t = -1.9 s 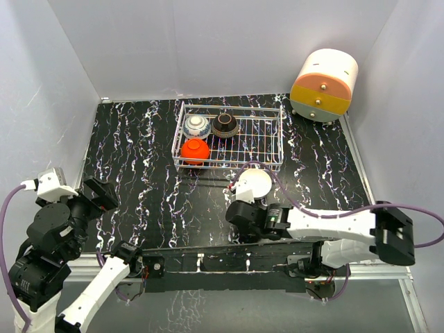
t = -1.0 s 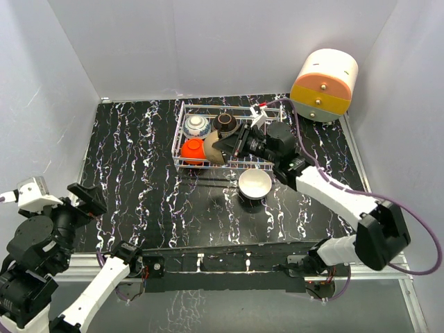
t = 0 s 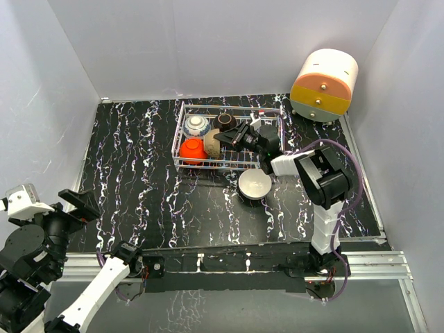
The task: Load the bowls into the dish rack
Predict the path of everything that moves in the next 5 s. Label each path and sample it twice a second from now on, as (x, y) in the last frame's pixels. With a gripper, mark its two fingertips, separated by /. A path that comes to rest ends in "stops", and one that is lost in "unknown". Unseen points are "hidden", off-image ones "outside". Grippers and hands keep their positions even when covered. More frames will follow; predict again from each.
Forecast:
tan patterned bowl: (213, 143) (219, 140) (223, 140) (228, 142) (233, 146) (234, 148) (230, 149) (221, 152) stops
robot's left gripper: (61, 202)/(91, 190) (59, 203)/(89, 190) (59, 203)/(89, 190) (64, 201)/(94, 189) (70, 199)/(100, 188) (71, 199)/(100, 188) (71, 199)/(100, 188) (70, 199)/(99, 188) (119, 172)/(146, 170) (186, 158)/(206, 165) (249, 185)/(264, 205)
robot's right gripper: (215, 135)/(215, 136) (222, 132)/(223, 134) (229, 132)/(230, 135) (238, 138)/(240, 142) (245, 148)/(248, 151) (245, 145)/(250, 148) (233, 139)/(238, 141) (226, 142)/(234, 144) (248, 121)/(268, 126) (294, 134)/(311, 145) (306, 140)/(320, 153)

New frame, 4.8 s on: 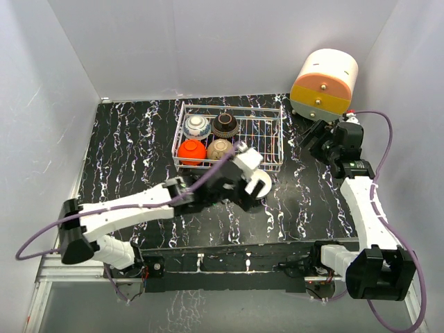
white bowl: (255, 184) (255, 184) (255, 184) (255, 184) (256, 185) hidden (258, 127) (266, 132) (265, 135) (264, 137) (261, 140)
robot's left gripper: (235, 175)/(254, 193) (255, 185)/(267, 206) (260, 186)/(268, 200) (261, 194)/(265, 200) (262, 198)/(262, 198) (278, 164)/(279, 164) (272, 135)/(272, 135) (272, 127)/(272, 127) (270, 129)/(270, 129) (271, 131)/(271, 131) (263, 135)/(263, 135)
robot's right gripper: (297, 138)/(313, 150) (312, 145)/(324, 158) (310, 145)/(322, 158) stops

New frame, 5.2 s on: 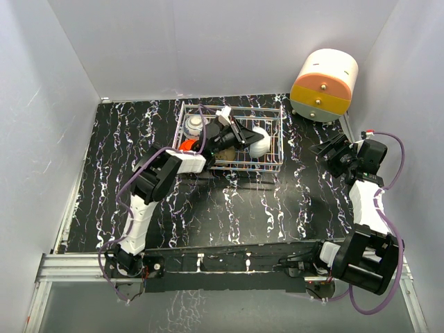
white bowl: (259, 142) (255, 140) (254, 142) (257, 135) (263, 129) (268, 140) (263, 142) (259, 139) (256, 137) (254, 138) (250, 140)
robot's left gripper: (261, 137)/(261, 136) (253, 135)/(254, 134) (251, 138)/(252, 137) (254, 128)/(254, 128) (266, 122)/(266, 122) (269, 133)/(269, 133) (261, 137)/(261, 137) (251, 139)/(252, 138) (246, 141)/(252, 137) (240, 139)/(249, 134) (234, 139)/(244, 135)

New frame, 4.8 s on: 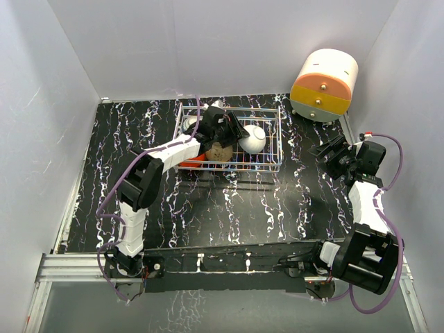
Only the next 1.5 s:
robot's left gripper: (236, 140)/(245, 135) (227, 133)/(238, 129) (226, 131)/(246, 127) (193, 119)/(219, 121)
robot's right gripper: (309, 150)/(319, 163) (309, 150)/(319, 163) (309, 148)/(320, 162) (276, 134)/(296, 143)

